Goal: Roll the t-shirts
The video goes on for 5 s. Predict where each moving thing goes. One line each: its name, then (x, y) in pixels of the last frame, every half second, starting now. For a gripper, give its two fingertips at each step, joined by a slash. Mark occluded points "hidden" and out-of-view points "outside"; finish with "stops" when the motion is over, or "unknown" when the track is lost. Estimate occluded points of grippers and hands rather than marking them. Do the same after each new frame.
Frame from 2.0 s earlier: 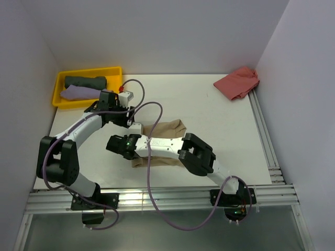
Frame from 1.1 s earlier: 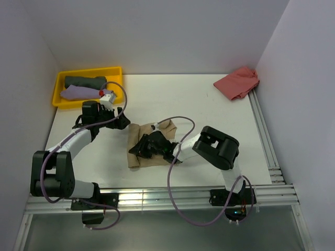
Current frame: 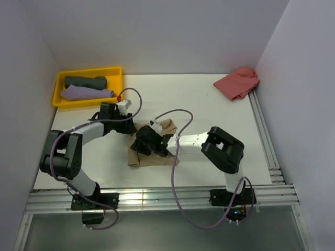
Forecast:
robot's left gripper: (131, 129)/(136, 130) (130, 130)/(136, 131) (130, 130)/(136, 131) (127, 129)/(135, 131) (117, 121)/(125, 121) (116, 118)/(125, 119) (125, 125)/(133, 126) (130, 129)/(135, 130) stops
robot's right gripper: (131, 147)/(138, 150) (122, 142)/(129, 143) (130, 147)/(138, 148) (129, 149)/(138, 149) (133, 150)/(135, 150) (137, 149)/(138, 150) (132, 151)/(133, 152) (131, 150)/(134, 152) (130, 147)/(137, 149) (127, 150)/(135, 151) (123, 150)/(131, 150)

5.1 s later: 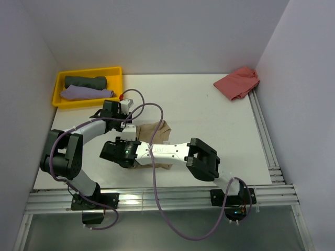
robot's left gripper: (130, 129)/(133, 130) (130, 129)/(134, 130) (125, 127)/(135, 129) (115, 120)/(126, 121) (115, 118)/(126, 119) (121, 124)/(131, 126) (129, 128)/(131, 128) (130, 128)/(131, 128) (130, 128)/(131, 128) (130, 128)/(131, 128) (126, 126)/(135, 128)
robot's right gripper: (123, 151)/(131, 151) (124, 154)/(131, 154) (128, 156)/(136, 156) (133, 156)/(136, 156) (130, 153)/(131, 154) (129, 154)/(130, 155) (128, 152)/(131, 154) (132, 150)/(139, 152) (124, 146)/(130, 147) (123, 148)/(129, 149) (126, 151)/(133, 151)

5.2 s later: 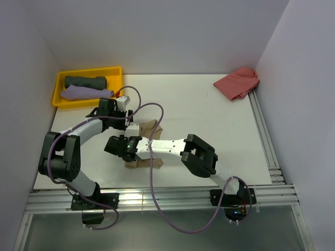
robot's left gripper: (124, 125)/(134, 127) (112, 116)/(126, 118) (115, 115)/(127, 117) (123, 123)/(134, 126) (129, 127)/(132, 128) (129, 127)/(132, 128) (130, 127)/(132, 128) (130, 127)/(132, 128) (130, 127)/(132, 128) (127, 126)/(135, 128) (125, 124)/(136, 127)
robot's right gripper: (126, 151)/(134, 151) (131, 153)/(138, 153) (134, 152)/(137, 152) (130, 151)/(131, 151) (127, 147)/(133, 149) (128, 146)/(137, 147) (124, 147)/(133, 147) (121, 148)/(130, 147) (121, 149)/(129, 148) (127, 149)/(136, 149) (131, 150)/(138, 150)

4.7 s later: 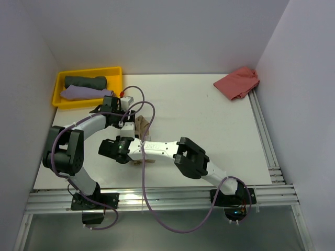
tan t-shirt: (141, 140) (141, 140) (141, 139) (138, 137) (139, 138) (140, 138) (140, 138) (140, 138) (141, 138) (141, 137) (142, 129)
robot's left gripper: (126, 126)/(135, 129) (123, 120)/(135, 123) (118, 111)/(130, 114) (121, 119)/(132, 122) (129, 127)/(139, 130) (131, 127)/(141, 130) (131, 127)/(141, 130) (131, 128)/(142, 131) (135, 134)/(143, 136) (140, 135)/(144, 135) (144, 128)/(145, 128)
robot's right gripper: (128, 150)/(138, 149) (133, 150)/(138, 150) (135, 147)/(139, 148) (135, 144)/(136, 146) (135, 143)/(137, 147) (137, 140)/(144, 145) (138, 141)/(144, 144) (140, 143)/(143, 144) (141, 143)/(143, 144) (141, 143)/(143, 144) (148, 139)/(154, 143)

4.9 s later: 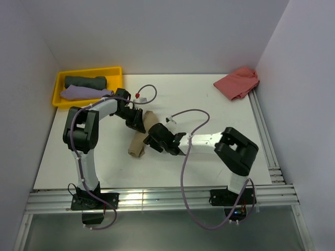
tan t-shirt: (143, 134) (138, 94) (121, 71) (103, 72) (95, 72) (92, 75) (90, 80) (89, 82) stops
robot's left gripper: (144, 131)/(144, 131) (138, 92)/(139, 92) (118, 65)/(120, 65) (95, 67)/(97, 66) (94, 72)/(95, 71) (90, 77)/(91, 76) (88, 83)/(89, 81) (86, 84)/(87, 83) (84, 83)/(84, 81) (83, 85)/(84, 81) (78, 90)/(82, 79)
robot's right gripper: (145, 140)/(152, 144) (158, 135)/(165, 139) (162, 139)/(169, 143) (161, 143)/(168, 147) (160, 143)/(167, 146) (161, 145)/(168, 149) (161, 145)/(168, 149) (161, 148)/(168, 151) stops

